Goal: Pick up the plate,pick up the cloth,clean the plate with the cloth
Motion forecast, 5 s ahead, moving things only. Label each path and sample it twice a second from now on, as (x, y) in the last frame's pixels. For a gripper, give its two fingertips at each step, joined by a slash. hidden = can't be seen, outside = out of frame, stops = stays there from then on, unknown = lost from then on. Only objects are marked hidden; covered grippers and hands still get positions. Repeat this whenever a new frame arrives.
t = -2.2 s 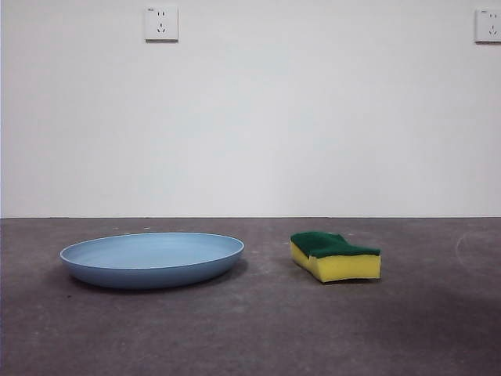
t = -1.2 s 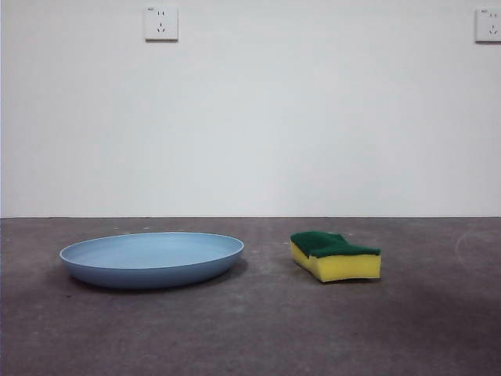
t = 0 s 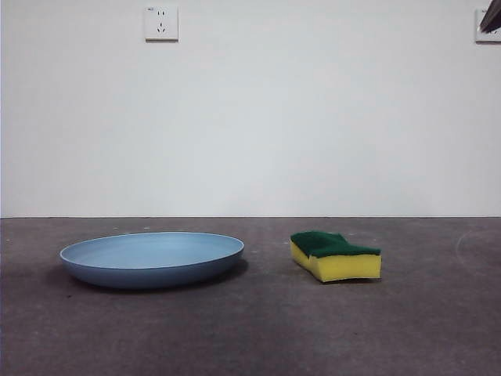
blue plate: (152, 259) (152, 259) (152, 259) (152, 259) (155, 260) (154, 208) (139, 147) (129, 132) (127, 134) (124, 136) (165, 167)
yellow and green sponge: (334, 257) (334, 257) (334, 257) (334, 257) (334, 257) (334, 257) (334, 257) (334, 256) (333, 248) (331, 234) (288, 112)
left gripper: outside (18, 118)/(54, 97) (48, 178)/(91, 162) (64, 236)/(107, 227) (80, 259)/(103, 256) (88, 196)/(96, 196) (74, 127)/(81, 127) (64, 111)/(71, 110) (63, 111)/(70, 110) (60, 111)/(67, 110) (99, 142)/(107, 141)
right gripper: (479, 30)/(483, 32) (445, 37)/(496, 58) (436, 35)/(499, 63) (436, 35)/(499, 63) (434, 37)/(499, 64) (384, 62)/(450, 89) (316, 138)/(380, 155) (296, 224)/(354, 224) (309, 242)/(346, 239) (325, 225)/(334, 226) (290, 98)/(297, 100)

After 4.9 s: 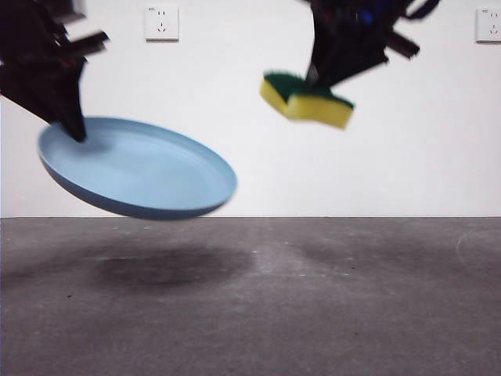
blue plate: (137, 168) (231, 162) (215, 173) (191, 177) (206, 164) (217, 171) (208, 167) (157, 213) (159, 259) stops
yellow and green sponge: (305, 100) (243, 141) (201, 166) (260, 177) (212, 150) (249, 193) (233, 145) (217, 129) (297, 100) (316, 98) (330, 151)
left gripper: (74, 142)/(81, 141) (160, 143)/(168, 141) (147, 145)/(155, 143) (122, 153)/(129, 152) (136, 145)/(144, 144) (145, 141)/(153, 140) (135, 147)/(142, 145) (97, 181)/(104, 181) (97, 248)/(113, 248) (80, 203)/(127, 202) (90, 77)/(148, 63)
right gripper: (308, 86)/(315, 88) (243, 127)/(250, 129) (198, 155)/(205, 157) (260, 167)/(267, 167) (209, 143)/(216, 146) (249, 190)/(257, 191) (236, 139)/(243, 140) (214, 119)/(221, 122) (293, 90)/(300, 91) (312, 88)/(319, 89) (326, 140)/(334, 141)

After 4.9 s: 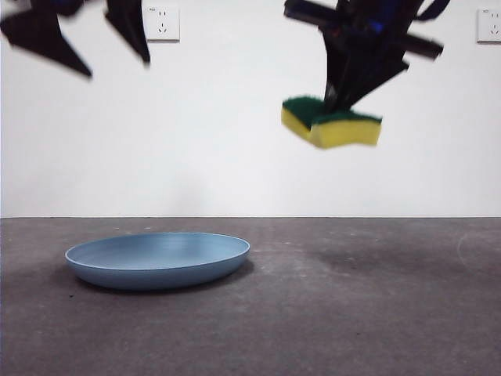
yellow and green sponge: (330, 123) (328, 220) (325, 257) stops
right gripper: (326, 112)/(334, 113) (325, 211)/(333, 211) (306, 253)/(349, 249) (308, 200)/(353, 198) (326, 105)/(342, 107) (383, 72)/(387, 76) (416, 75)/(419, 80) stops

